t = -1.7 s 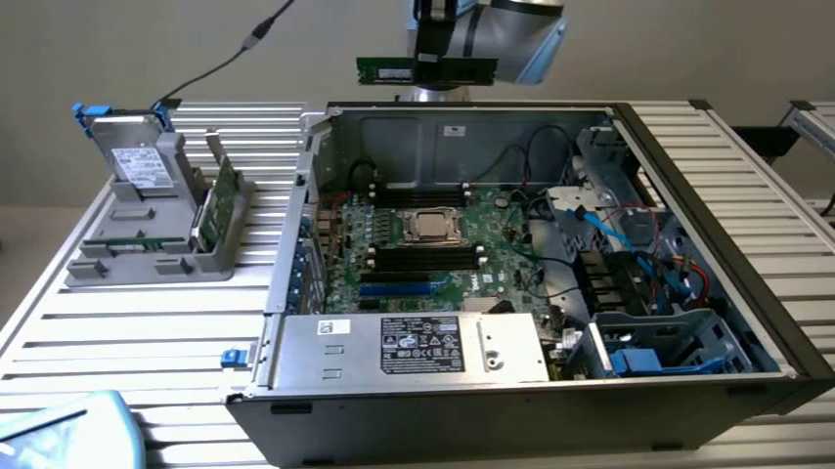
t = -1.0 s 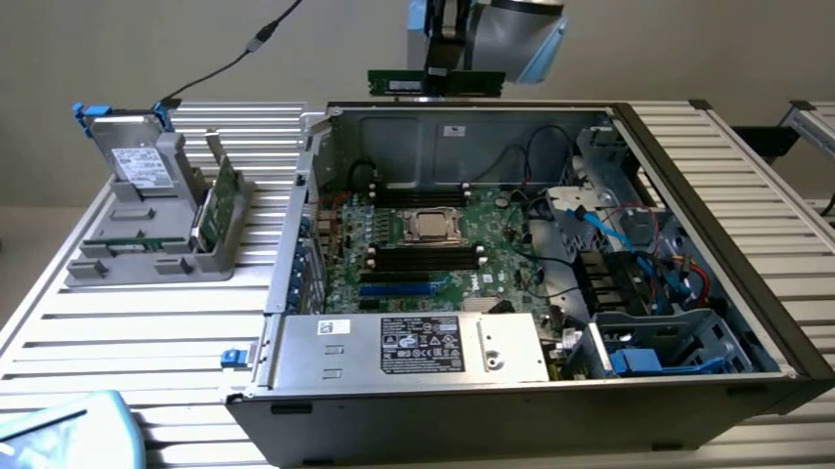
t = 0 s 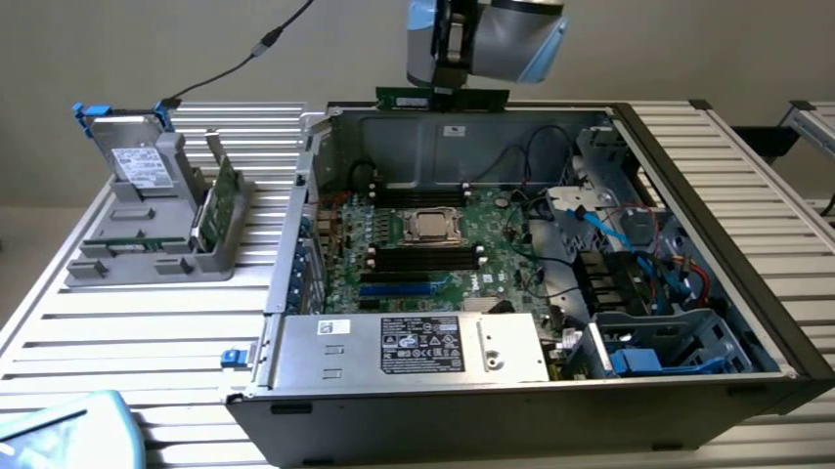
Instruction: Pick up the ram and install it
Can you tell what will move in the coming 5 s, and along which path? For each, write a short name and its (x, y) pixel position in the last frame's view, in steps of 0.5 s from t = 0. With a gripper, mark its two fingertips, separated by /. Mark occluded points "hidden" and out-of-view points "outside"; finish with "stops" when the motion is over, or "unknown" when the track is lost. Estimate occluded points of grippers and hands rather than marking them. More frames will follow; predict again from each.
green RAM stick: (442, 99) (442, 104) (442, 107) (442, 107) (442, 109) (441, 114) (441, 120) (440, 127) (439, 134) (439, 140) (438, 147)
gripper: (440, 103)/(440, 106) (440, 109)/(440, 112) (440, 111)/(440, 114) (440, 111)/(440, 114) (440, 111)/(440, 114) (440, 115)/(440, 119) (439, 123)/(439, 126) (439, 129)/(439, 133) (439, 136)/(439, 139) (439, 143)/(439, 146) (437, 149)/(437, 153)

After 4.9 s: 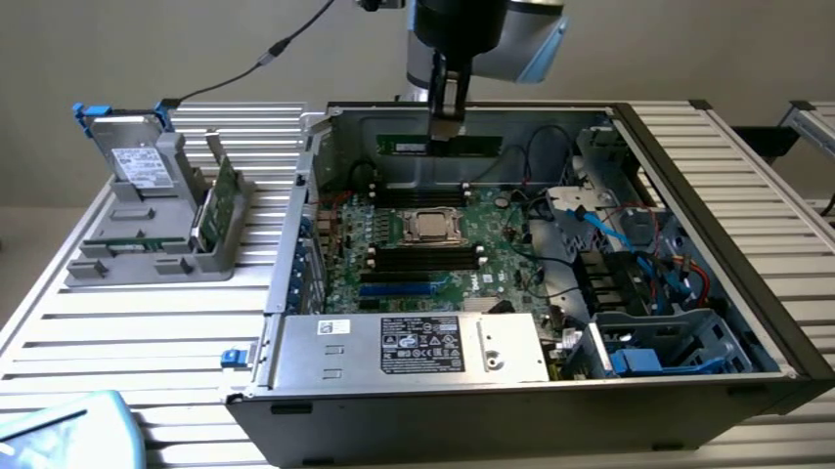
green RAM stick: (438, 146) (438, 152) (436, 159) (435, 166) (434, 173) (432, 180) (431, 186) (430, 191) (429, 197) (429, 203) (429, 209)
gripper: (437, 148)/(437, 151) (436, 155)/(436, 158) (434, 162)/(434, 165) (433, 168)/(433, 171) (432, 174)/(432, 177) (431, 180)/(431, 183) (430, 186)/(430, 190) (429, 193)/(429, 196) (428, 199)/(428, 202) (427, 206)/(427, 209) (427, 211)/(427, 215)

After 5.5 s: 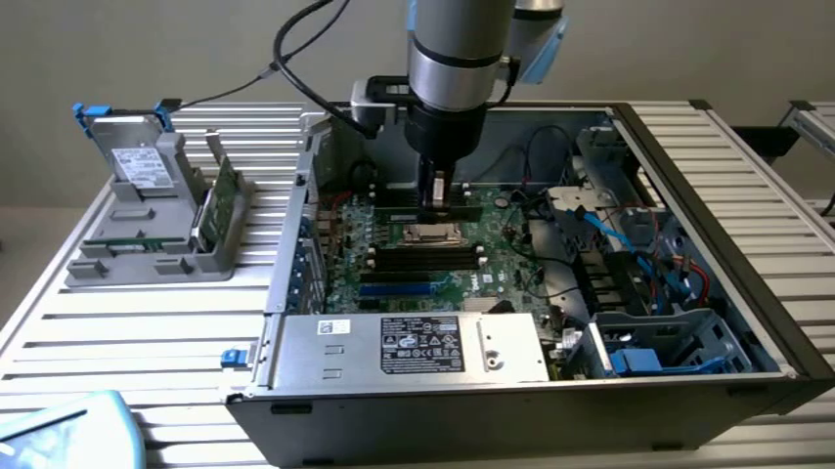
green RAM stick: (428, 215) (427, 221) (427, 227) (427, 233) (425, 239) (424, 245) (425, 247) stops
gripper: (426, 216)/(427, 220) (426, 222)/(426, 225) (426, 227)/(426, 231) (425, 233)/(426, 237) (425, 239)/(425, 243) (425, 245)/(425, 248) (424, 250)/(425, 253) stops

